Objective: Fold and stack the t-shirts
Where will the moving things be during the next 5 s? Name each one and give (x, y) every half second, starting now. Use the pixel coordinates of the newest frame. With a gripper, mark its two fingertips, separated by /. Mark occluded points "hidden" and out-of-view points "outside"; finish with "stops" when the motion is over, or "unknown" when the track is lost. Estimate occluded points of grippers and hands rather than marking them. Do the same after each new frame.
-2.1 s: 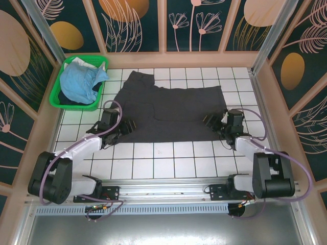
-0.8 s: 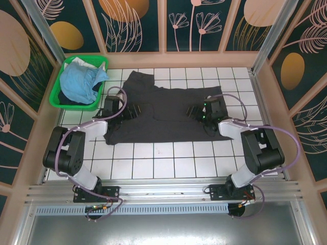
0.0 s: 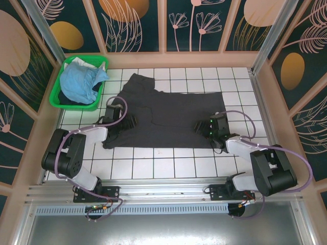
dark grey t-shirt: (166, 117) (166, 117) (166, 117) (166, 117) (166, 117) (166, 117) (166, 119) (166, 121) (167, 124) (168, 127) (168, 128)
robot's left gripper: (121, 124)/(132, 121) (127, 84)/(143, 81) (127, 75)/(141, 72) (127, 76)/(137, 71) (132, 75)/(135, 74) (133, 77)/(133, 77) (127, 60)/(127, 60) (120, 81)/(120, 81) (115, 102)/(115, 102) (114, 117)/(115, 117) (114, 126)/(114, 126)
robot's right gripper: (199, 127)/(209, 132) (214, 101)/(228, 109) (219, 88)/(230, 95) (216, 92)/(227, 98) (218, 92)/(224, 95) (217, 91)/(217, 91) (219, 92)/(219, 92) (224, 101)/(225, 101) (225, 106)/(225, 106) (227, 107)/(227, 107) (227, 113)/(228, 113)

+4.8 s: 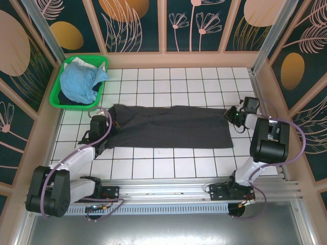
robot's left gripper: (115, 124)/(115, 124) (113, 126)/(113, 126) (114, 129)/(114, 129) (109, 123)/(117, 119) (132, 120)/(139, 119) (144, 128)/(144, 128) (138, 122)/(147, 122) (144, 124)/(145, 124) (138, 130)/(144, 130) (144, 128)/(145, 128) (145, 129)/(146, 129)
robot's right gripper: (226, 115)/(226, 115) (227, 114)/(229, 117) (216, 109)/(220, 112) (215, 119)/(219, 123) (218, 118)/(222, 122) (218, 118)/(222, 122) (218, 118)/(222, 122) (218, 118)/(222, 122) stops

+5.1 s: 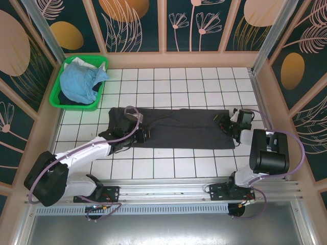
robot's left gripper: (145, 133)/(148, 133) (136, 132)/(143, 132) (131, 138)/(134, 137) (126, 136)/(133, 135) (134, 132)/(142, 132) (134, 138)/(140, 138) (134, 134)/(141, 134) (138, 128)/(145, 128) (142, 121)/(142, 121) (135, 127)/(139, 127) (139, 129)/(142, 129)

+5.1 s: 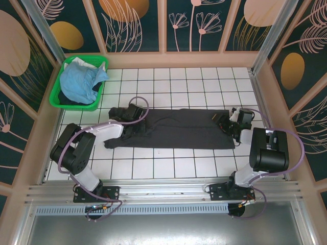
robot's left gripper: (141, 125)/(142, 125) (135, 117)/(142, 117) (123, 131)/(127, 130) (123, 133)/(123, 133) (124, 138)/(124, 138) (125, 139)/(125, 138) (125, 139)/(125, 139) (125, 138)/(125, 138) (125, 138)/(127, 137) (122, 133)/(125, 132) (128, 129)/(132, 128)
robot's right gripper: (214, 118)/(217, 122) (197, 113)/(203, 116) (150, 122)/(156, 121) (143, 129)/(152, 126) (144, 131)/(154, 126) (153, 124)/(156, 123) (146, 129)/(154, 124) (146, 131)/(153, 127) (154, 126)/(155, 126) (160, 138)/(164, 136) (162, 137)/(168, 134)

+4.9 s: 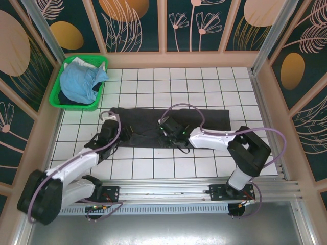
dark grey t-shirt: (170, 129) (170, 129) (170, 129) (170, 129) (171, 128) (170, 127) (170, 127) (170, 127) (170, 122) stops
robot's left gripper: (123, 130)/(129, 128) (130, 144)/(134, 143) (127, 127)/(135, 125) (123, 116)/(130, 114) (122, 114)/(129, 111) (122, 113)/(129, 110) (121, 109)/(129, 106) (119, 105)/(129, 101) (132, 101)/(139, 97) (141, 81)/(150, 76) (144, 83)/(153, 78)
robot's right gripper: (162, 140)/(167, 137) (156, 124)/(163, 122) (156, 134)/(164, 132) (181, 121)/(189, 122) (194, 121)/(200, 124) (193, 113)/(200, 115) (208, 117)/(214, 121) (204, 114)/(213, 119) (198, 123)/(208, 128) (195, 127)/(207, 131) (185, 134)/(198, 135)

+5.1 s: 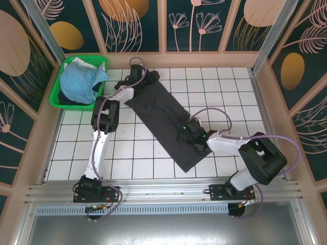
dark grey t-shirt: (167, 121) (161, 125) (162, 125) (162, 125) (160, 125) (160, 125) (160, 125) (160, 125) (161, 125) (161, 122) (161, 112)
robot's left gripper: (148, 80)/(157, 75) (172, 79)/(181, 76) (160, 63)/(174, 61) (166, 81)/(177, 78) (171, 80)/(181, 77) (146, 85)/(160, 83) (132, 149)/(143, 147) (130, 167)/(141, 166) (131, 170)/(137, 170) (143, 167)/(144, 167) (140, 135)/(140, 135)
robot's right gripper: (182, 136)/(195, 137) (159, 152)/(172, 151) (176, 141)/(187, 141) (173, 152)/(180, 152) (173, 159)/(184, 160) (179, 164)/(190, 166) (176, 168)/(185, 168) (177, 172)/(186, 171) (176, 174)/(181, 173) (176, 170)/(176, 170) (176, 138)/(176, 138)

